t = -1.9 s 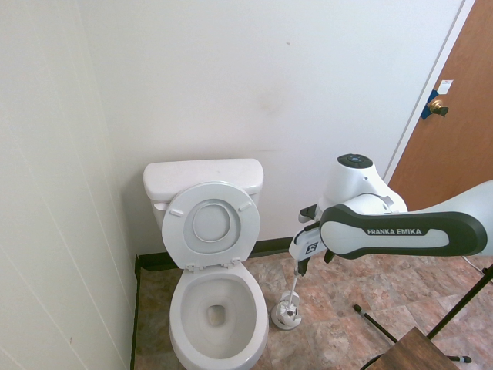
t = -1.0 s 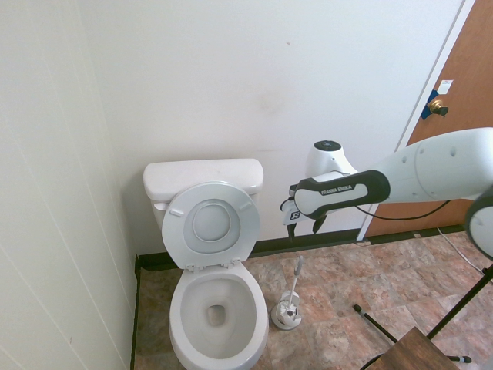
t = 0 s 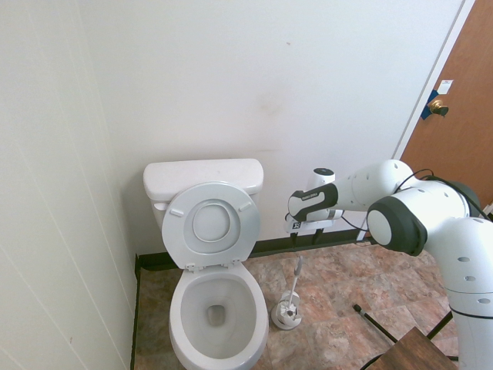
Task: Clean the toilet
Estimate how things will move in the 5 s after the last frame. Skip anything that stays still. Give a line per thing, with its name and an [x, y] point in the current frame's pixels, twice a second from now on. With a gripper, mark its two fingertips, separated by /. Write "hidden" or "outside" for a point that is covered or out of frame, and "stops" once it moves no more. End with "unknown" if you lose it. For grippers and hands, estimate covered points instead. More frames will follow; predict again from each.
white toilet brush: [292, 294] [292, 294] [292, 294] [292, 294] [292, 294] [292, 294] [293, 293] [297, 293] [303, 289] [311, 281] [308, 274]
robot gripper: [294, 247]/[313, 244] [295, 248]/[314, 246] [293, 261]/[312, 259] [291, 266]/[309, 264] [289, 270]/[306, 267] [293, 269]/[303, 267] [296, 269]/[303, 267] [302, 271]/[308, 269] [312, 268]/[318, 266] [321, 258]/[327, 257] [319, 251]/[325, 249]

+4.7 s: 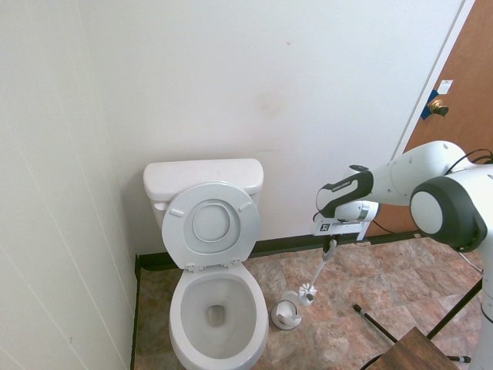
white toilet brush: [315, 277] [302, 271] [290, 264] [262, 277] [232, 286] [217, 291] [208, 295] [217, 307] [229, 314] [226, 306] [221, 296]
robot gripper: [325, 254]/[331, 252] [313, 248]/[319, 246] [300, 243]/[306, 240] [274, 256]/[280, 253] [241, 266]/[247, 262] [221, 273]/[227, 270] [205, 281]/[212, 278] [218, 301]/[224, 298] [236, 312]/[241, 309] [233, 301]/[239, 298] [228, 286]/[234, 284]

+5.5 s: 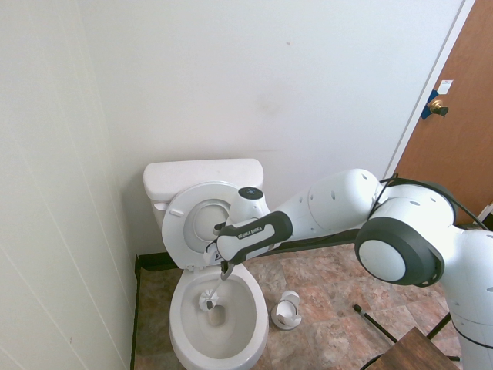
white toilet brush: [216, 287] [220, 288] [238, 276] [270, 244] [295, 236] [309, 251] [305, 268] [302, 279] [299, 284] [296, 288] [293, 292]
robot gripper: [223, 273]/[229, 271] [227, 273]/[233, 270] [249, 258]/[254, 255] [283, 227]/[289, 226] [306, 217]/[312, 216] [315, 230]/[321, 229] [310, 244]/[316, 243] [307, 255]/[312, 254] [303, 260]/[309, 259] [300, 263]/[305, 263] [297, 267]/[302, 266]

